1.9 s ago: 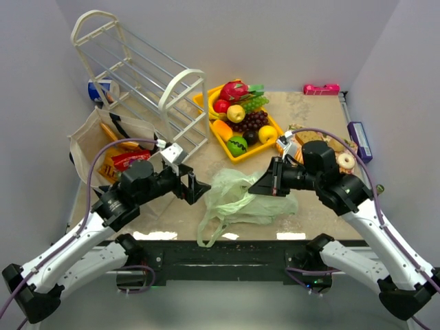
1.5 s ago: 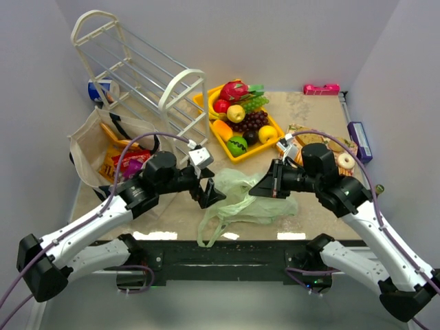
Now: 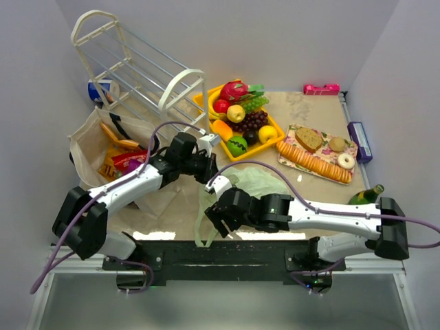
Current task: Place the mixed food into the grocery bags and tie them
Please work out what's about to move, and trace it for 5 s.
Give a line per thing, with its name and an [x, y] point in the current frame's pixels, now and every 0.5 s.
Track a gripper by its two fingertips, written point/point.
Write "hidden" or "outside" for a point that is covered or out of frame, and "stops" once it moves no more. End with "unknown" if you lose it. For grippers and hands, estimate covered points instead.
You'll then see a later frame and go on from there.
light green plastic bag: [242, 197] [242, 195] [242, 196] [235, 194] [222, 191] [232, 192] [230, 193] [228, 186] [224, 178] [222, 175] [221, 174]
robot's left gripper: [224, 181]/[224, 181] [223, 181]/[223, 181] [223, 180]/[223, 180] [214, 179]/[214, 179] [209, 176]/[209, 176] [218, 191]/[218, 191] [221, 192]/[221, 192] [217, 180]/[217, 180] [210, 173]/[210, 173] [206, 171]/[206, 171] [205, 171]/[205, 171]
robot's right gripper: [215, 225]/[230, 210] [217, 222]/[232, 206] [219, 224]/[226, 214] [215, 223]/[215, 223] [249, 164]/[250, 164] [278, 140]/[279, 140] [256, 146]/[263, 145] [256, 134]/[281, 130] [259, 120]/[282, 121] [257, 128]/[278, 126] [259, 136]/[279, 133]

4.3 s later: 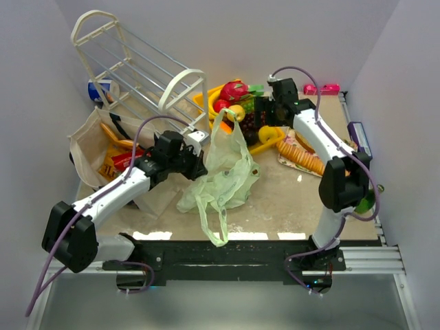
bright yellow round fruit: [267, 135] [267, 135] [267, 135] hidden [237, 144] [229, 166] [225, 153] [230, 162] [233, 167] [233, 170] [230, 172]
robot's left gripper: [207, 171]/[207, 171] [205, 171]/[205, 171] [205, 171]/[205, 171] [205, 171]/[205, 171] [204, 172]/[204, 172] [203, 171]/[203, 171] [203, 170]/[203, 170] [202, 169]/[202, 169] [192, 161]/[192, 161] [193, 163]/[193, 163] [185, 162]/[185, 162]
robot's right gripper: [256, 124]/[278, 123] [259, 134]/[279, 131] [260, 135]/[276, 133] [261, 124]/[276, 122] [244, 115]/[263, 108] [222, 180]/[236, 171] [219, 158]/[235, 154] [220, 162]/[236, 158] [239, 176]/[255, 171] [227, 166]/[249, 157] [249, 133]/[272, 129]

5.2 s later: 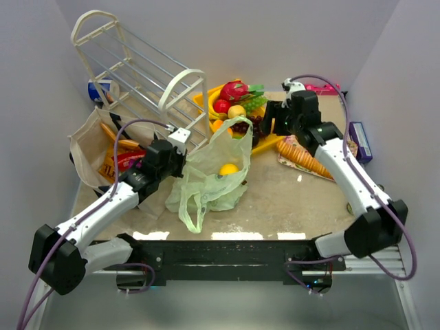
light green plastic bag: [213, 177] [212, 177] [212, 176] [212, 176] [212, 176] [213, 176] [213, 177] [214, 177] [216, 178] [220, 180] [222, 179]
dark red grape bunch: [252, 126] [252, 126] [251, 126] [251, 126] [259, 119] [266, 107] [250, 116] [228, 146] [229, 151] [229, 161] [224, 166]
pale yellow apple: [236, 113] [236, 113] [236, 113] [236, 113] [237, 120] [238, 128] [239, 127] [239, 126] hidden hidden [246, 124]
robot's left gripper: [184, 161]/[184, 161] [184, 161]/[184, 161] [184, 162]/[184, 162] [185, 162]/[185, 162] [186, 163]/[186, 163] [187, 164]/[187, 164] [189, 163]/[189, 163] [192, 162]/[192, 162] [194, 163]/[194, 163] [195, 163]/[195, 163] [191, 161]/[191, 161]
robot's right gripper: [260, 125]/[277, 125] [254, 127]/[263, 127] [259, 128]/[267, 128] [261, 124]/[262, 124] [263, 115]/[264, 115] [272, 93]/[273, 93] [253, 103]/[254, 102] [226, 141]/[226, 140] [227, 146]/[227, 146] [222, 164]/[222, 164] [230, 175]/[231, 175]

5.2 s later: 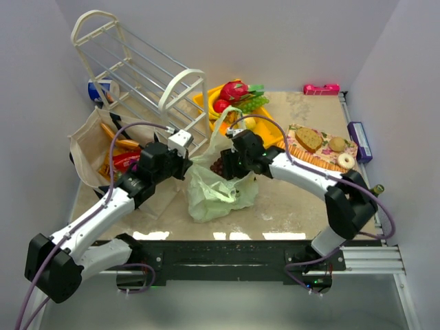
light green plastic bag: [223, 178] [216, 180] [212, 180] [211, 180] stops
dark red grape bunch: [223, 168] [221, 168] [218, 169] [216, 169] [216, 169] [215, 169] hidden hidden [216, 175] stops
dark purple plum: [255, 141] [255, 141] [255, 141] [255, 141] [255, 141] [246, 133] [215, 154] [203, 179] [205, 187] stops
robot's right gripper: [224, 175]/[237, 171] [228, 152]/[250, 145] [238, 134]/[260, 130] [244, 135]/[261, 131] [248, 142]/[265, 139] [248, 135]/[263, 133] [199, 154]/[211, 147] [196, 191]/[207, 183] [197, 196]/[213, 186] [208, 156]/[228, 148] [230, 138]/[251, 136]

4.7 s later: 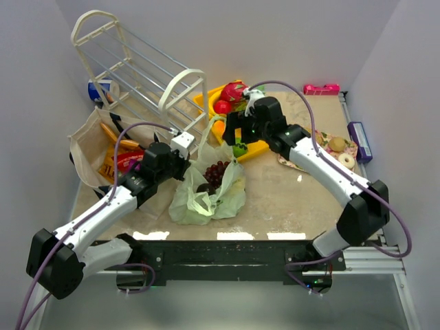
dark purple plum: [206, 190] [206, 190] [206, 190] [206, 190] [206, 190] [206, 190] [207, 199] [204, 205] stops
small green watermelon: [238, 147] [238, 147] [238, 147] [238, 147] [238, 145] [239, 129] [207, 186] [202, 194] [197, 193] stops
robot's left gripper: [189, 163]/[189, 163] [190, 163]/[190, 163] [190, 163]/[190, 163] [190, 163]/[190, 163] [190, 163]/[190, 163] [190, 163]/[190, 163] [190, 163]/[190, 163] [190, 163]/[190, 163] [192, 164]/[192, 164] [193, 164]/[193, 164] [197, 167]/[197, 167]
robot's right gripper: [223, 137]/[244, 132] [232, 139]/[252, 138] [238, 134]/[255, 134] [232, 142]/[250, 142] [230, 144]/[245, 144] [230, 124]/[247, 121] [196, 187]/[209, 179] [188, 198]/[205, 187] [205, 173]/[224, 163] [217, 136]/[236, 130] [229, 123]/[234, 121]

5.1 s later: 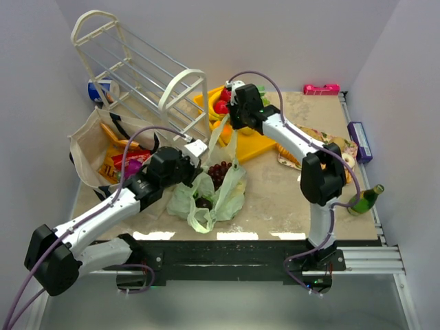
light green plastic bag: [209, 185] [235, 178] [252, 172] [253, 172] [252, 171] [256, 174] [259, 184] [254, 181] [250, 185] stops
bright yellow round fruit: [237, 188] [258, 190] [271, 190] [272, 190] [272, 190] hidden [286, 219] [281, 217] [278, 219] stops
dark red grape bunch: [219, 175] [250, 172] [269, 169] [270, 169] [270, 168] hidden hidden hidden hidden [278, 199] [278, 199]
dark purple plum: [203, 204] [221, 190] [234, 178] [235, 178] [235, 178] hidden hidden hidden hidden hidden hidden
small green watermelon: [197, 192] [214, 178] [227, 166] [227, 166] [228, 166] hidden hidden hidden hidden hidden hidden
robot's left gripper: [202, 169]/[202, 169] [217, 138]/[230, 154] [192, 155]/[208, 170] [211, 165]/[225, 171] [224, 159]/[224, 159] [200, 111]/[200, 111] [212, 140]/[212, 140] [200, 122]/[200, 122] [190, 116]/[210, 135] [178, 113]/[194, 135] [183, 137]/[194, 163]
robot's right gripper: [232, 122]/[233, 122] [277, 119]/[278, 119] [283, 137]/[283, 137] [281, 137]/[281, 137] [283, 136]/[283, 136] [340, 117]/[340, 117] [308, 137]/[309, 137] [281, 128]/[294, 125] [281, 111]/[312, 101] [223, 134]/[240, 114] [204, 141]/[211, 118]

